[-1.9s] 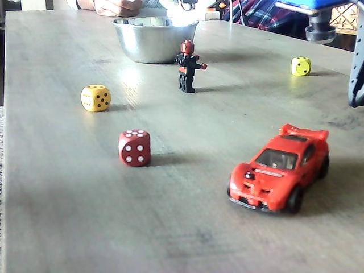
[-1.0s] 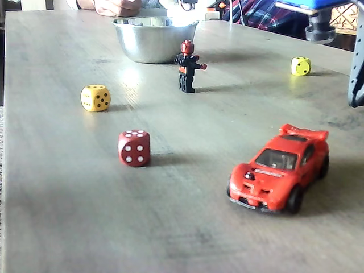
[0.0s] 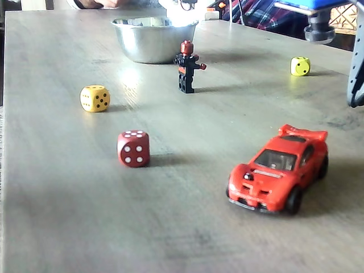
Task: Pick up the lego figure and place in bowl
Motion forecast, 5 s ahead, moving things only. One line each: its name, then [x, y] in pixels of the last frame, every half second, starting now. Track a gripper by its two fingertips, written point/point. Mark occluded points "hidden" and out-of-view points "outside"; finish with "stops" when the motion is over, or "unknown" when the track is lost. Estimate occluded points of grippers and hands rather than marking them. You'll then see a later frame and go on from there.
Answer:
robot gripper: [350, 105]/[354, 106] [326, 89]/[331, 93] [283, 59]/[287, 63] outside outside outside outside outside outside outside outside

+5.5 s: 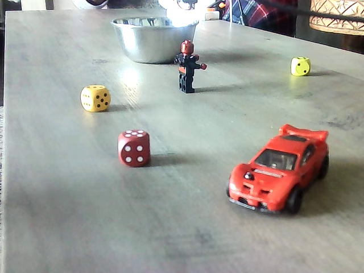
robot gripper: outside outside [128, 9]/[183, 18] [133, 22]/[187, 30] [146, 46]/[199, 48] [150, 51]/[203, 52] [155, 63]/[208, 62] [155, 68]/[208, 65] [159, 76]/[211, 72] [159, 79]/[211, 74] [159, 79]/[211, 75]

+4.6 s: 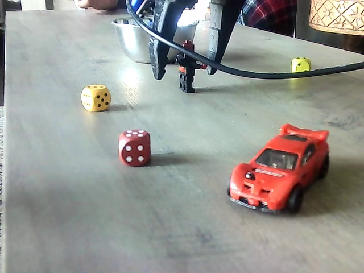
black and red lego figure: [188, 67] [188, 67] [188, 67] [200, 66] [203, 65] [198, 54] hidden hidden hidden hidden hidden
robot gripper: [159, 79]/[211, 75] [159, 79]/[211, 75] [163, 80]/[210, 75] [190, 79]/[210, 74] [194, 78]/[210, 74] [191, 68]/[205, 63] outside outside outside outside outside

